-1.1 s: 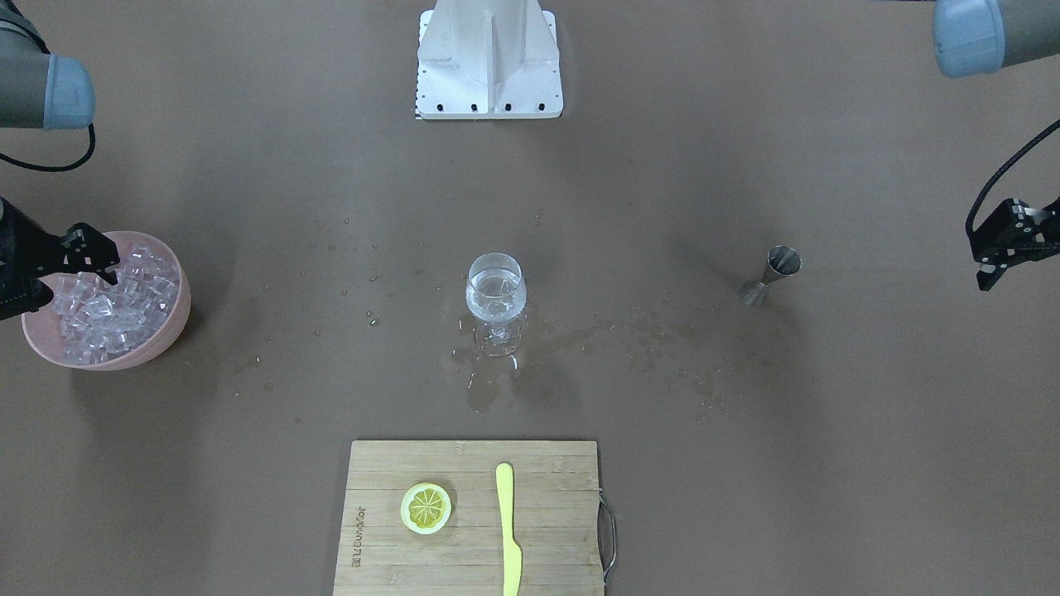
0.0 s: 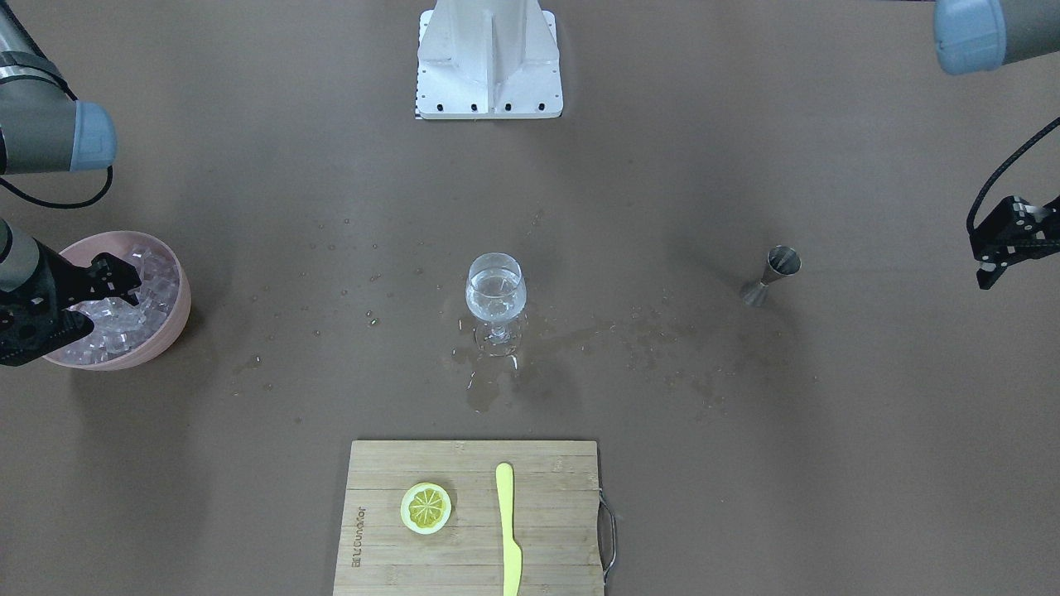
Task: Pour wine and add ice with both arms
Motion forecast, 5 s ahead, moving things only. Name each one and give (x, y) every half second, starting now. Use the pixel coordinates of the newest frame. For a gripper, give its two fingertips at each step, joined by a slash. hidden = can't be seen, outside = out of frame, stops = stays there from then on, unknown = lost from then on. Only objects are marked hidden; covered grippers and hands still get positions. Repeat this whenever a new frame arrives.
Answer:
clear ice cube: (103, 308) (103, 308) (102, 307) (101, 307) (132, 299) (199, 282) (282, 273) (376, 269) (471, 265) (491, 280) (495, 295)
robot's left gripper: outside/(984, 285) outside/(984, 284) outside/(984, 282) outside/(984, 281) outside/(989, 270) outside/(1043, 252) outside outside outside outside outside
robot's right gripper: (128, 300)/(60, 331) (122, 298)/(60, 325) (117, 299)/(73, 317) (111, 302)/(92, 310) (112, 295)/(93, 304) (189, 286)/(169, 296) (322, 260)/(302, 270) (452, 263)/(432, 273) (500, 269)/(480, 278) (515, 261)/(475, 279) (494, 241)/(421, 270)

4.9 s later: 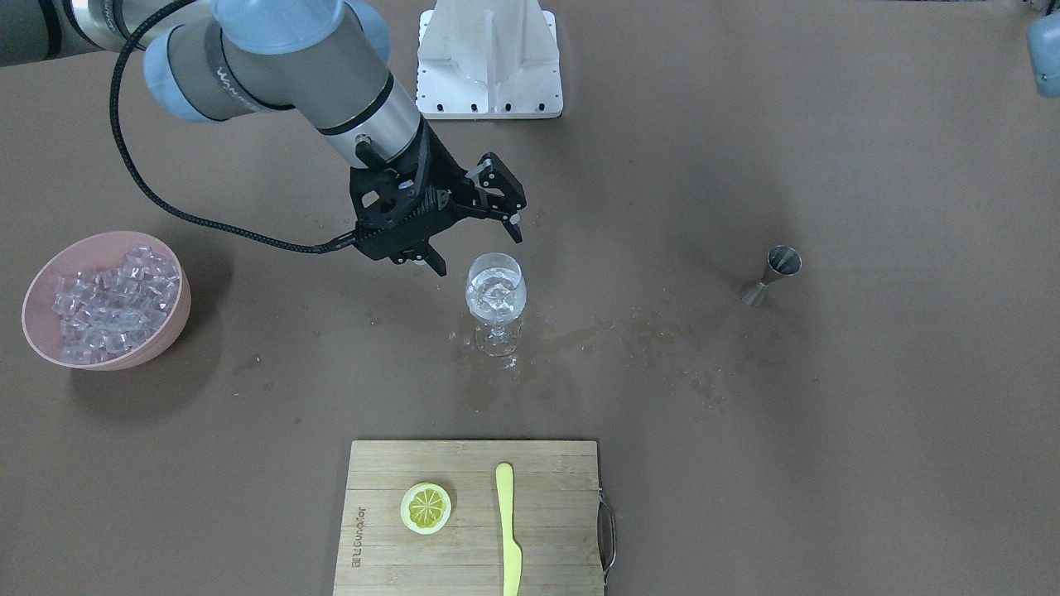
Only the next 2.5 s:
robot's right gripper: (514, 243)/(443, 273) (292, 260)/(217, 282) (47, 303)/outside outside outside outside

